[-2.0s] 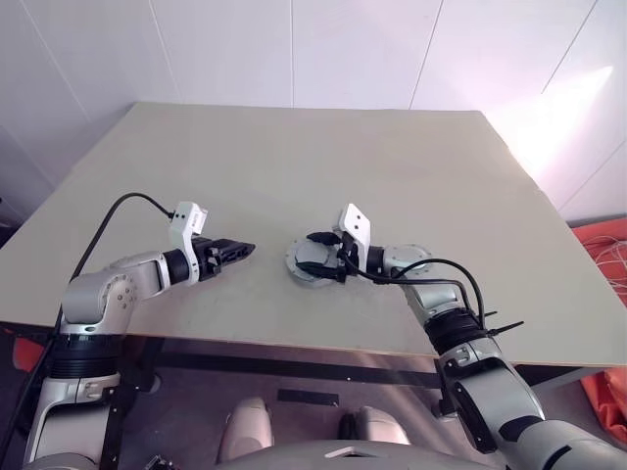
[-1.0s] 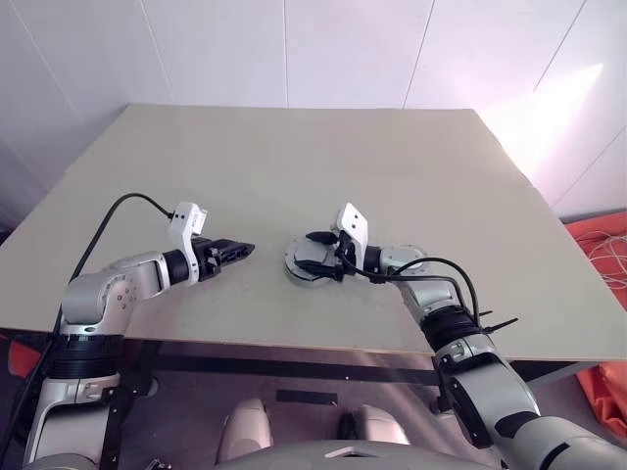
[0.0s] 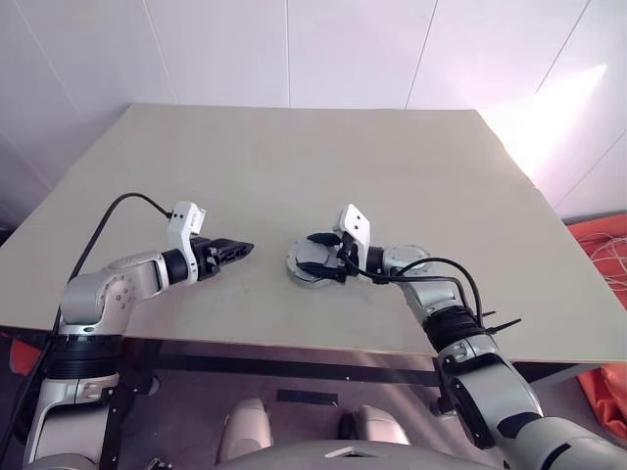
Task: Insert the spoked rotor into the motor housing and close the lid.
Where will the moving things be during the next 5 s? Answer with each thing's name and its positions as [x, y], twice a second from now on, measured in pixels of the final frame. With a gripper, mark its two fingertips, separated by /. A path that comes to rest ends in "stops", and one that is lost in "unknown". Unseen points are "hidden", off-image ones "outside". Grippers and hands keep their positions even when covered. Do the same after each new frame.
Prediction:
left gripper: [254, 245]/[250, 250] [273, 245]/[269, 250] [293, 245]/[289, 250] [309, 245]/[305, 251] [309, 248]/[305, 253] [310, 251]/[306, 256] [312, 252]/[307, 257] [312, 252]/[307, 257] [312, 252]/[308, 257] [307, 248]/[303, 253] [303, 244]/[299, 249]
right gripper: [297, 264]/[307, 238] [298, 265]/[308, 238] [299, 266]/[309, 239] [300, 266]/[310, 239] [299, 258]/[312, 231] [298, 251]/[315, 222] [307, 240]/[324, 226] [312, 247]/[328, 249] [316, 254]/[331, 273] [310, 251]/[323, 270] [305, 252]/[317, 269]

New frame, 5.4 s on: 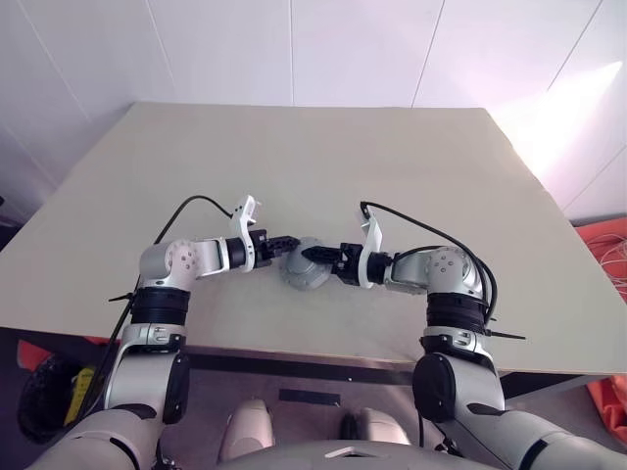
round grey motor housing with lid: [306, 263] [301, 244] [296, 220] [296, 201] [289, 195] [282, 192] [281, 195] [279, 198] [241, 192] [183, 210] [179, 220]
left gripper: [300, 241]/[296, 246] [283, 226]/[280, 233] [262, 208]/[261, 218] [246, 191]/[245, 207] [262, 183]/[265, 209] [277, 178]/[282, 213] [279, 180]/[279, 210] [274, 185]/[273, 207] [234, 182]/[233, 201] [178, 197]/[180, 216] [175, 207]/[177, 226]
right gripper: [301, 253]/[312, 268] [298, 232]/[308, 248] [294, 207]/[303, 224] [295, 187]/[303, 204] [289, 180]/[297, 198] [283, 177]/[292, 196] [281, 181]/[292, 198] [287, 174]/[299, 196] [301, 176]/[315, 198] [309, 179]/[323, 200] [310, 180]/[323, 201]

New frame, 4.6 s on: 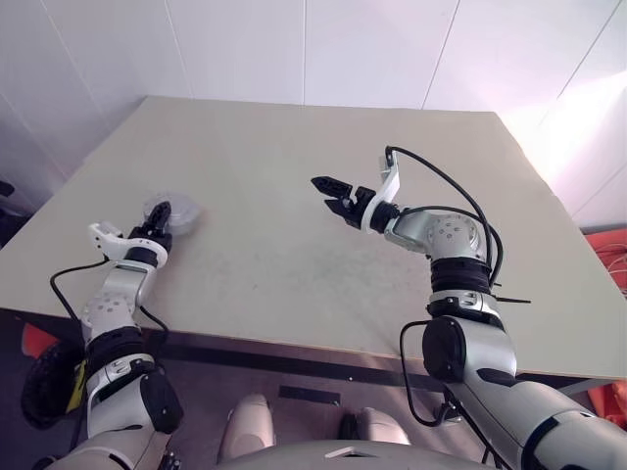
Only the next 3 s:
left gripper: [167, 202]/[170, 220] [177, 209]/[178, 227] [155, 202]/[115, 223] [133, 195]/[51, 219] [266, 218]/[229, 206] [301, 232]/[277, 213] [310, 233]/[284, 213]
right gripper: [311, 179]/[324, 201] [310, 180]/[323, 201] [315, 196]/[332, 204] [319, 211]/[340, 207] [365, 237]/[383, 213] [373, 238]/[392, 211] [372, 228]/[395, 205]

